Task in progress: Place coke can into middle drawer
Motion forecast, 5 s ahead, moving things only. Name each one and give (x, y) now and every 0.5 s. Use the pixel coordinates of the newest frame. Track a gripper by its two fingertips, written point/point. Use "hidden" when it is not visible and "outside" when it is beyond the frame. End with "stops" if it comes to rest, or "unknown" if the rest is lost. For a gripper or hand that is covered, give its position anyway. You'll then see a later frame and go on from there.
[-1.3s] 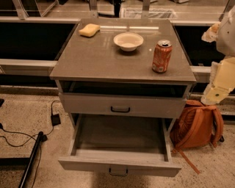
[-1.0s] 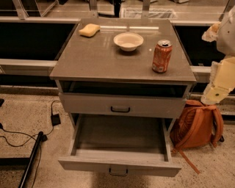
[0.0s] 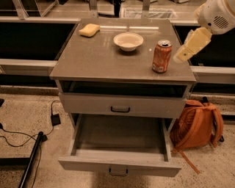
red coke can: (162, 56) (162, 56) (162, 56) (162, 56) (160, 57) (160, 59) (160, 64) (157, 68) (151, 77) (146, 95) (145, 102)
robot gripper: (176, 59)/(188, 37) (165, 60)/(176, 40) (157, 61)/(168, 42) (152, 60)/(163, 44) (152, 58)/(159, 45) (153, 57)/(158, 45) (155, 64)/(163, 48) (152, 68)/(158, 51) (147, 78)/(152, 61) (141, 97)/(145, 80) (141, 105)/(145, 89)

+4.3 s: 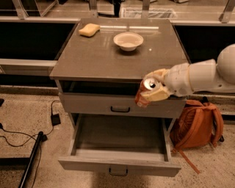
red coke can: (146, 92) (146, 100) (142, 109) (141, 123) (139, 129) (137, 130) (136, 134) (135, 136) (135, 139) (134, 142) (134, 142)
robot gripper: (141, 95)/(146, 77) (141, 103)/(145, 86) (138, 113)/(142, 96) (137, 128)/(140, 112) (135, 133)/(137, 118) (133, 135)/(136, 120) (131, 137)/(135, 124) (131, 140)/(134, 126) (130, 142)/(133, 129) (130, 145)/(133, 131) (130, 145)/(133, 131)

